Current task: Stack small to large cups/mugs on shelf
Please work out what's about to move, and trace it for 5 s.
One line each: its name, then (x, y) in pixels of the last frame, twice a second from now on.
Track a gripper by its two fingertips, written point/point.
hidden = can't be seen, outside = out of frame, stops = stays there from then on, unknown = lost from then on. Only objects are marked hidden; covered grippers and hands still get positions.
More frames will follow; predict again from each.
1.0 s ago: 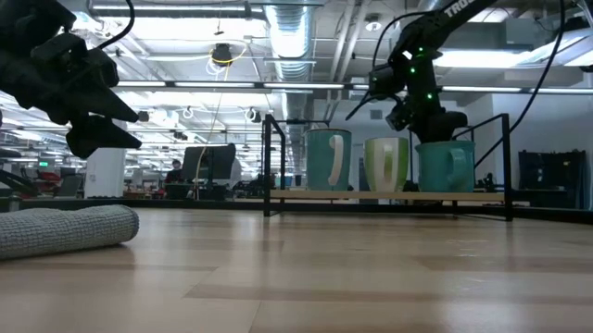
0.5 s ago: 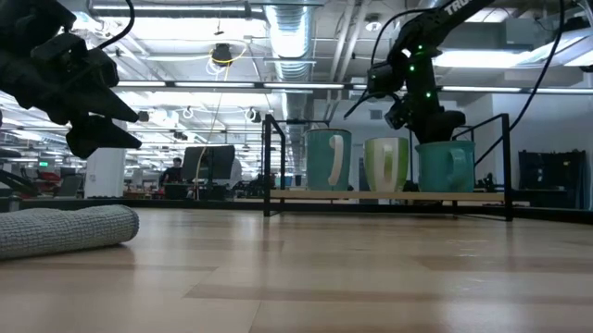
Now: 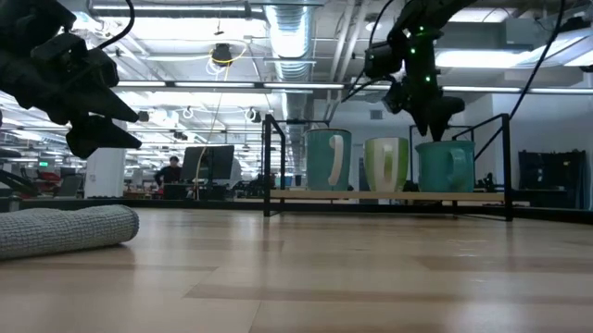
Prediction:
robot's left gripper: (140, 146)/(137, 122) (156, 117)/(150, 90) (168, 36)/outside (167, 52)/(154, 20) (167, 74)/(170, 57) (162, 96)/(170, 85) (162, 98)/(171, 88) (164, 114)/(173, 103) (162, 120)/(172, 109) (162, 116)/(171, 106) (161, 123)/(170, 114)
robot's right gripper: (436, 144)/(422, 137) (383, 68)/(391, 65) outside outside outside/(421, 29) (457, 23)/(449, 49) (462, 42)/(457, 65) (456, 58)/(452, 80) (454, 63)/(453, 84) (453, 71)/(452, 89) (451, 77)/(452, 92)

